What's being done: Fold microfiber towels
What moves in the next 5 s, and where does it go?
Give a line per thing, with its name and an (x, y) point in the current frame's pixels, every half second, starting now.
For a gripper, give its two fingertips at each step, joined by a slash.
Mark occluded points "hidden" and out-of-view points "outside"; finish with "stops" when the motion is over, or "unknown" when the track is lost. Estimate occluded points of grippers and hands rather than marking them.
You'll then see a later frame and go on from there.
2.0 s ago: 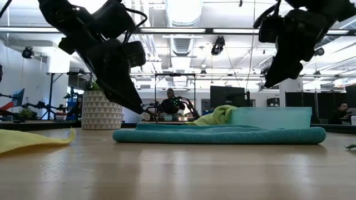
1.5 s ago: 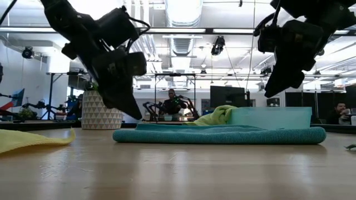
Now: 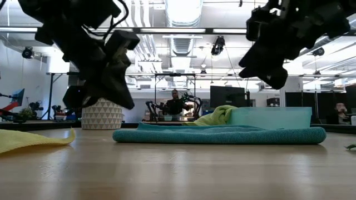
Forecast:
teal microfiber towel: (219, 135) (219, 135) (223, 135) (229, 135) (235, 136) (235, 136) (235, 136) (232, 135) (226, 134) (220, 133) (218, 132)
robot's left gripper: (132, 107)/(132, 107) (128, 115)/(128, 114) (118, 145)/(134, 134) (124, 162)/(139, 149) (126, 159)/(130, 155) (125, 137)/(129, 133) (95, 122)/(97, 118) (80, 114)/(82, 110) (98, 89)/(97, 84) (111, 92)/(103, 84) (121, 120)/(108, 111)
robot's right gripper: (239, 67)/(239, 75) (233, 84)/(234, 90) (210, 54)/(211, 61) (208, 47)/(210, 54) (213, 77)/(214, 82) (179, 99)/(181, 104) (136, 114)/(142, 118) (138, 137)/(140, 137) (131, 118)/(131, 118) (127, 114)/(127, 114) (124, 108)/(124, 108)

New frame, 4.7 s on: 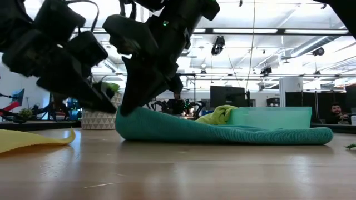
teal microfiber towel: (218, 132) (217, 132) (214, 132) (207, 131) (199, 131) (194, 129) (186, 128) (168, 124) (150, 112) (152, 106) (160, 101)
robot's left gripper: (114, 113)/(100, 103) (136, 110)/(126, 100) (130, 116)/(118, 109) (126, 125)/(119, 121) (121, 123)/(121, 123) (119, 119)/(119, 119) (111, 118)/(111, 118) (95, 112)/(95, 112) (104, 80)/(104, 80) (126, 68)/(126, 68) (131, 69)/(131, 69)
robot's right gripper: (126, 110)/(126, 110) (124, 108)/(124, 108) (125, 108)/(125, 108) (114, 100)/(114, 100) (117, 95)/(117, 95) (160, 105)/(161, 106) (176, 128)/(176, 128) (234, 134)/(234, 134) (213, 134)/(213, 134) (192, 97)/(192, 97) (188, 132)/(188, 133)

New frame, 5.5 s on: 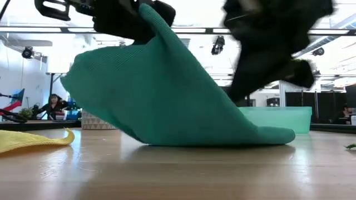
teal microfiber towel: (168, 97) (195, 102) (231, 102) (256, 106) (263, 112) (263, 117) (264, 122) (253, 123) (253, 127) (252, 128) (250, 132)
robot's left gripper: (156, 40)/(156, 40) (193, 56)/(193, 56) (234, 61)/(234, 61) (254, 72)/(254, 72) (271, 78)/(271, 78) (270, 90)/(270, 90) (259, 104)/(259, 104) (246, 102)/(242, 109) (224, 95)/(224, 103) (234, 108)/(235, 108) (209, 137)/(209, 137)
robot's right gripper: (235, 95)/(235, 95) outside outside outside outside outside outside outside outside (338, 9)/(338, 9) (323, 8)/(323, 8)

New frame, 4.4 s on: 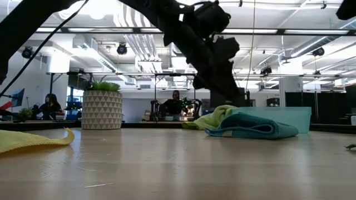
teal microfiber towel: (253, 127) (250, 131) (248, 136) (248, 136) (248, 136) (251, 137) (216, 138) (193, 138) (190, 138) (187, 138) (190, 135)
robot's left gripper: (235, 99)/(236, 98) (213, 135)/(213, 135) (211, 116)/(211, 116) (237, 77)/(237, 77) (228, 122)/(228, 122) (191, 143)/(191, 143) (161, 95)/(161, 95) (143, 116)/(143, 116) (131, 123)/(131, 123) (118, 147)/(118, 147) (124, 142)/(124, 142)
robot's right gripper: (342, 14)/(342, 14) (330, 5)/(330, 5) (296, 18)/(296, 18) (287, 60)/(287, 60) (298, 129)/(298, 129) (269, 128)/(269, 128) (267, 75)/(268, 76) (254, 102)/(286, 128) (236, 127)/(269, 152) (222, 130)/(248, 150) (217, 124)/(233, 138)

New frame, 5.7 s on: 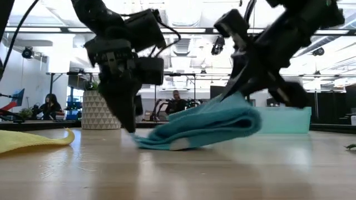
teal microfiber towel: (204, 123) (243, 88) (249, 84) (260, 100) (265, 114) (269, 124) stops
robot's left gripper: (132, 128)/(132, 128) (142, 112)/(142, 112) (155, 108)/(155, 108) (173, 99)/(173, 99) (176, 97)/(176, 97) (179, 96)/(179, 96) (180, 95)/(180, 95) (180, 93)/(180, 93) stops
robot's right gripper: (223, 100)/(223, 100) (242, 59)/(242, 59) (250, 65)/(250, 65) (268, 97)/(268, 97) (271, 116)/(271, 116) (273, 118)/(273, 118) (263, 95)/(267, 94) (270, 111)/(271, 112) (280, 127)/(280, 127) (271, 92)/(271, 92) (350, 23)/(350, 23)

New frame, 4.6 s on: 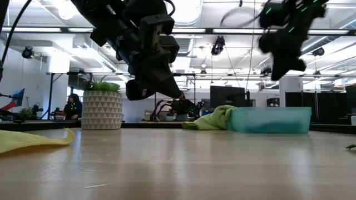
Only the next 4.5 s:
green microfiber towel: (352, 147) (352, 147) (352, 147) (352, 147) (352, 147) (352, 147) (353, 144) (309, 125) (238, 89) (210, 64)
robot's left gripper: (178, 94)/(178, 94) (178, 93)/(178, 93) (177, 93)/(177, 93) (175, 92)/(175, 92) (175, 90)/(175, 90) (173, 88)/(173, 88) (173, 80)/(173, 80) (181, 71)/(181, 71) outside outside
robot's right gripper: (274, 80)/(274, 80) (354, 21)/(354, 21) outside outside/(343, 131) outside outside outside (256, 90)/(256, 90) (214, 16)/(214, 16) outside

